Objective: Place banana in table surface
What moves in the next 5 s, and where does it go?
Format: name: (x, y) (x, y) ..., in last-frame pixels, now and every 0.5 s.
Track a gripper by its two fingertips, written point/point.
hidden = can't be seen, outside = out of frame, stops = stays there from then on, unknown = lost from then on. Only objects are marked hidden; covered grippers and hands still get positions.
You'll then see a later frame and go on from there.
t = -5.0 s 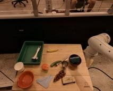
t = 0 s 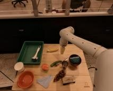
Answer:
robot's right gripper: (62, 54)/(61, 44) (60, 53)/(59, 44) (59, 53)/(58, 44) (58, 54)/(57, 45) (58, 54)/(56, 46) (57, 55)/(56, 46) (57, 55)/(56, 47) (58, 56)/(56, 48) (58, 57)/(57, 49) (59, 57)/(57, 50) (58, 55)/(58, 52)

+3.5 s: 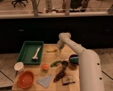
robot's right gripper: (58, 56)/(56, 48) (58, 57)/(57, 49) (59, 57)/(57, 50) (58, 55)/(58, 52) (60, 52)/(60, 51) (61, 53)/(60, 49) (60, 54)/(58, 46) (58, 54)/(56, 45) (56, 54)/(55, 45) (55, 54)/(55, 46) (54, 54)/(54, 46)

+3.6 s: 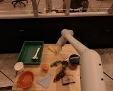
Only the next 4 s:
yellow banana: (52, 50) (52, 50) (52, 50) (52, 50) (53, 50) (53, 49) (54, 49) (56, 47) (57, 46)
robot's right gripper: (58, 54)/(56, 45) (56, 54)/(55, 46) (55, 54)/(55, 46) (55, 54)/(54, 47) (55, 53)/(54, 48) (56, 50)/(56, 50) (56, 50)/(56, 49) (58, 48)/(58, 47) (59, 46)/(59, 46)

